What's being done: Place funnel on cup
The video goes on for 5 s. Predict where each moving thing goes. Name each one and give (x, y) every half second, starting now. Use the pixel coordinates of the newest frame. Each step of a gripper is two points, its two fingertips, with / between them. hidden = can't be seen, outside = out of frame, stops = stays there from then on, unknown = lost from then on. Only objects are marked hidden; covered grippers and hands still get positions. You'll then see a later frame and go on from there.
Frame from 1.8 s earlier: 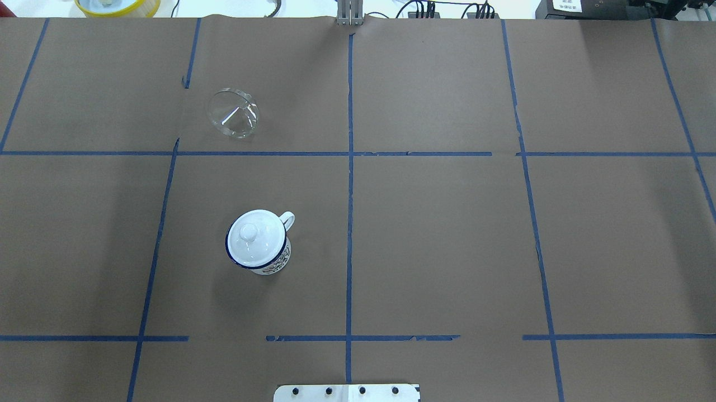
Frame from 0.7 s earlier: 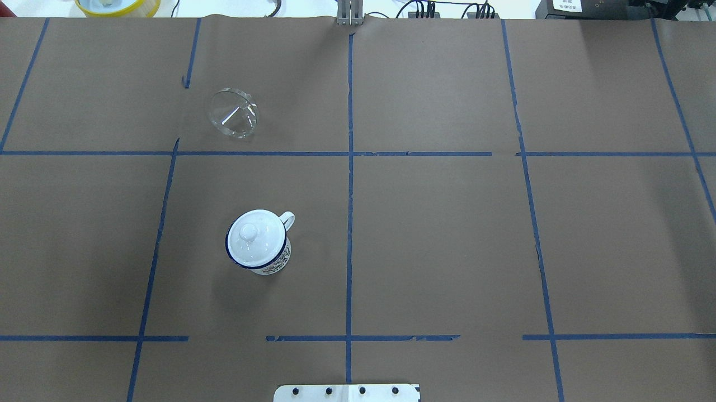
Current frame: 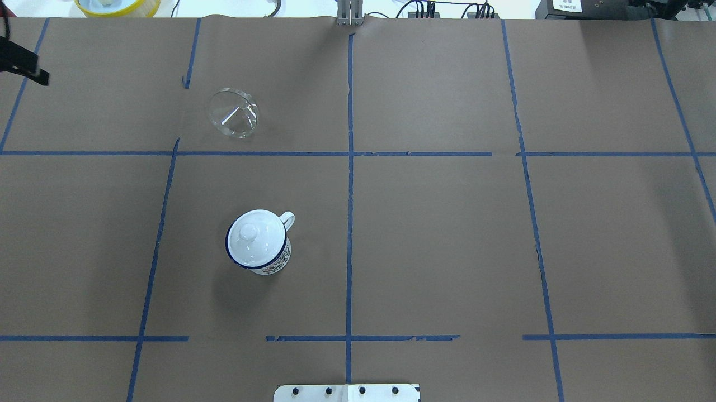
white round lid: (255, 238) (255, 238) (255, 238) (255, 238) (255, 238) (255, 238) (255, 238) (255, 238) (248, 237) (229, 225) (205, 215)
robot's left gripper: (26, 92)/(76, 92) (137, 135)/(184, 133) (201, 185)/(248, 181) (219, 214)/(263, 211) (226, 221)/(265, 218) (233, 230)/(268, 228) (236, 235)/(269, 233) (241, 237)/(266, 236) (237, 236)/(255, 235) (213, 221)/(232, 219) (184, 213)/(203, 212)

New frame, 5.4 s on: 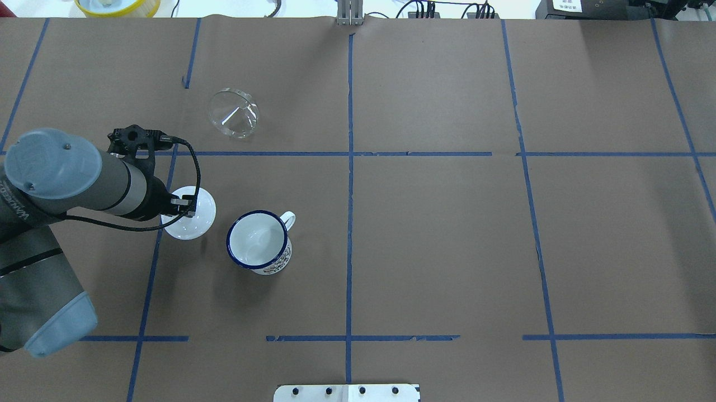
clear glass funnel: (233, 113) (233, 113) (233, 113) (233, 113) (233, 113) (233, 113) (233, 113) (233, 113) (232, 112) (226, 113) (204, 122)
robot's left gripper: (174, 212)/(191, 213) (173, 214)/(190, 216) (158, 199)/(197, 202) (155, 142)/(198, 133) (209, 126)/(237, 96) (230, 124)/(250, 91) (234, 119)/(253, 88) (237, 107)/(251, 83) (237, 102)/(247, 85) (244, 84)/(246, 81) (227, 66)/(230, 63)

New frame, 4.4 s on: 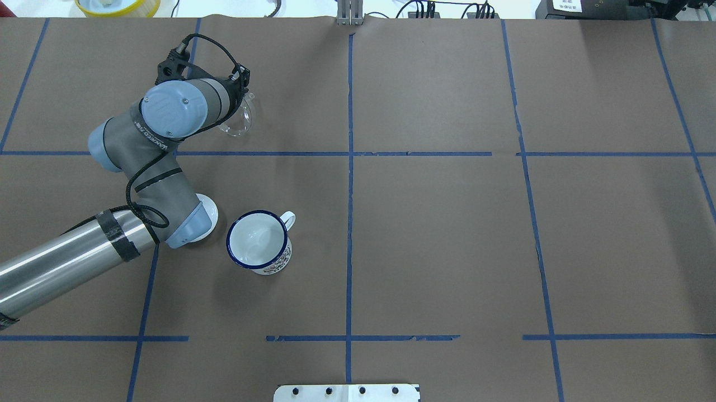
clear glass funnel: (232, 111) (209, 120) (187, 129) (190, 170) (225, 226) (246, 240) hidden hidden (255, 239) stops
robot's left gripper: (243, 89)/(245, 86) (233, 69)/(235, 65) (205, 75)/(208, 72) (217, 159)/(222, 157) (255, 220)/(259, 218) (266, 229)/(271, 228) (261, 232)/(284, 226) (253, 232)/(301, 220) (249, 217)/(301, 204) (177, 137)/(235, 133) (65, 78)/(123, 87)

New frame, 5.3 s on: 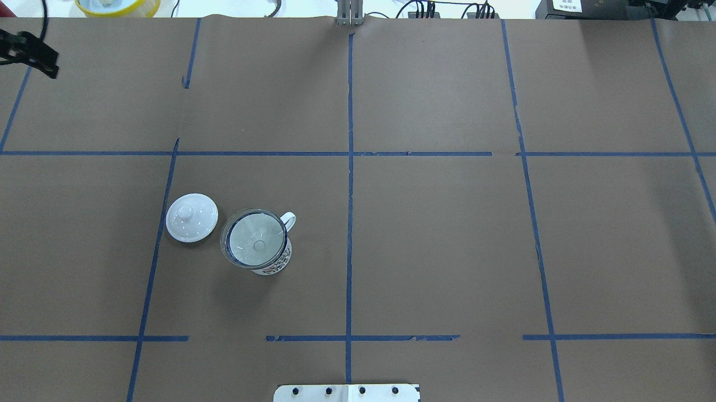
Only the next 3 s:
robot's left gripper: outside/(51, 75) outside outside outside outside outside outside

